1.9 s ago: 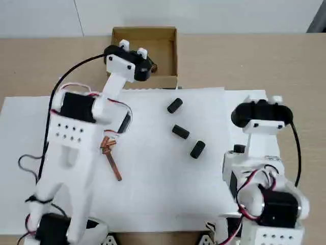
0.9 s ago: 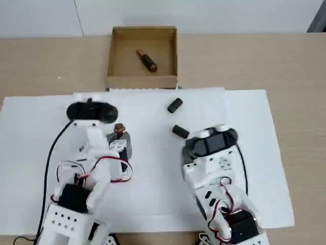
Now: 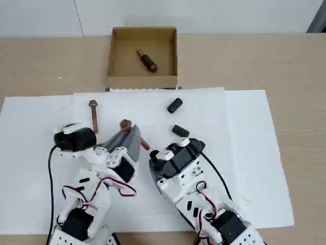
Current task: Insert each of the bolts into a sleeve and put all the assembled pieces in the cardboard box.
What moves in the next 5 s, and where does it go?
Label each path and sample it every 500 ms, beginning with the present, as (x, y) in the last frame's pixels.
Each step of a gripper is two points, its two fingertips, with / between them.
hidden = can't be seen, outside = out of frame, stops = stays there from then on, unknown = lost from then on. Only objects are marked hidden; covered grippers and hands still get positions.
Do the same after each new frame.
copper bolt: (135, 135) (142, 138) (141, 137) (143, 139) (151, 146) (153, 151) (155, 154) (160, 150) (169, 148) (183, 148) (174, 105)
black sleeve: (156, 157) (156, 161) (159, 154) (160, 152) (160, 152) (158, 153) hidden hidden (169, 147) (183, 146) (174, 102)
left gripper: (126, 128)/(135, 125) (132, 131)/(143, 128) (131, 130)/(142, 126) (132, 131)/(143, 127) (141, 138)/(152, 135) (145, 142)/(156, 140) (138, 135)/(162, 142) (129, 130)/(141, 132) (116, 128)/(121, 128) (97, 132)/(101, 132) (97, 132)/(101, 132)
right gripper: (150, 160)/(161, 154) (150, 164)/(161, 157) (153, 157)/(164, 149) (153, 155)/(165, 148) (154, 155)/(166, 148) (153, 156)/(165, 148) (153, 156)/(164, 149) (155, 151)/(167, 144) (162, 148)/(174, 141) (177, 146)/(189, 142) (168, 104)/(180, 100)

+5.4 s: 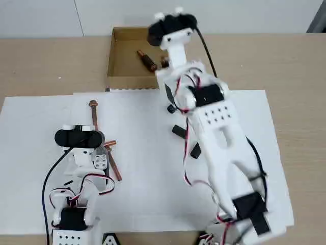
copper bolt: (167, 70) (159, 59) (160, 59) hidden hidden hidden (169, 61) stops
right gripper: (161, 70)/(172, 66) (155, 60)/(166, 55) (155, 59)/(166, 53) (155, 60)/(170, 52) (157, 63)/(175, 54) (169, 73)/(186, 65) (175, 95)/(192, 90) (174, 113)/(189, 105) (175, 131)/(188, 120) (177, 137)/(187, 125) (178, 136)/(186, 125)

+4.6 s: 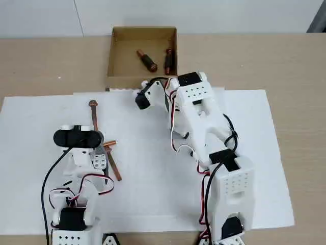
black sleeve: (181, 132) (181, 130) (182, 130) hidden hidden (234, 154) (234, 154) (234, 153) stops
left gripper: (96, 132)/(100, 132) (96, 132)/(100, 132) (96, 132)/(100, 132) (96, 132)/(100, 132) (95, 132)/(99, 132) (88, 130)/(94, 130) (84, 114)/(96, 114) (87, 103)/(104, 103) (85, 104)/(101, 105) (84, 105)/(99, 106) (89, 107)/(99, 108)
right gripper: (177, 137)/(187, 126) (178, 135)/(186, 125) (177, 129)/(184, 120) (184, 131)/(193, 125) (212, 149)/(224, 146) (227, 154)/(239, 153) (229, 154)/(240, 153) (228, 153)/(240, 152) stops

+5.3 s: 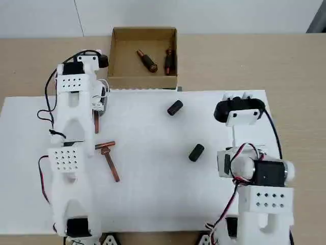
copper bolt: (96, 116) (101, 94) (106, 72) (112, 50) (115, 87) (105, 109) (108, 129) (121, 131) (134, 134) (143, 136) (146, 136)
black sleeve: (231, 152) (234, 150) (237, 148) (239, 146) (237, 157) hidden (189, 147) (164, 152) (158, 154) stops
left gripper: (93, 108)/(99, 109) (97, 86)/(105, 87) (102, 65)/(110, 65) (106, 43)/(115, 43) (111, 83)/(120, 84) (100, 107)/(111, 107) (101, 125)/(111, 121) (111, 125)/(124, 121) (123, 128)/(136, 124) (132, 129)/(145, 126) (136, 129)/(148, 126)
right gripper: (226, 152)/(237, 151) (228, 149)/(240, 148) (230, 147)/(243, 145) (232, 144)/(246, 142) (226, 156)/(241, 153) (211, 156)/(224, 152) (183, 150)/(196, 144) (157, 155)/(169, 148) (151, 157)/(163, 150) stops

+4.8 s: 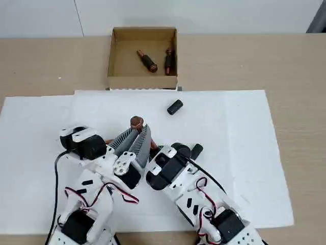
copper bolt: (145, 134) (147, 139) (154, 148) (155, 150) (158, 150) (160, 152) (162, 154) (174, 150) (192, 136) (194, 114) (195, 101)
black sleeve: (157, 154) (160, 152) (160, 152) hidden (160, 151) (161, 151) (162, 153) (162, 153) hidden hidden (195, 99)
left gripper: (134, 128)/(147, 124) (138, 132)/(150, 129) (146, 141)/(158, 139) (147, 144)/(159, 142) (142, 137)/(161, 142) (145, 138)/(165, 146) (142, 138)/(157, 145) (121, 132)/(128, 133) (107, 135)/(111, 135) stops
right gripper: (151, 157)/(162, 150) (154, 154)/(166, 146) (154, 154)/(166, 146) (154, 154)/(166, 146) (154, 153)/(166, 145) (154, 153)/(167, 145) (154, 154)/(167, 145) (166, 150)/(179, 143) (185, 136)/(197, 132) (187, 115)/(199, 111) (183, 90)/(195, 86)

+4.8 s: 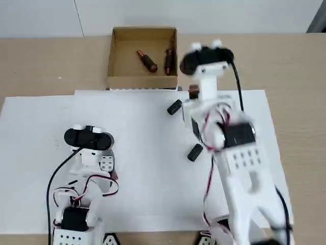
assembled copper bolt with black sleeve: (147, 61) (147, 61) (147, 61) hidden hidden (152, 42) stops
right gripper: (188, 102)/(201, 98) (175, 72)/(187, 68) (159, 60)/(169, 54) (150, 62)/(159, 55) (149, 69)/(163, 58) (154, 75)/(171, 64) (166, 90)/(183, 84) (176, 109)/(194, 107) (180, 126)/(198, 125) (184, 143)/(203, 144) (186, 148)/(204, 151)

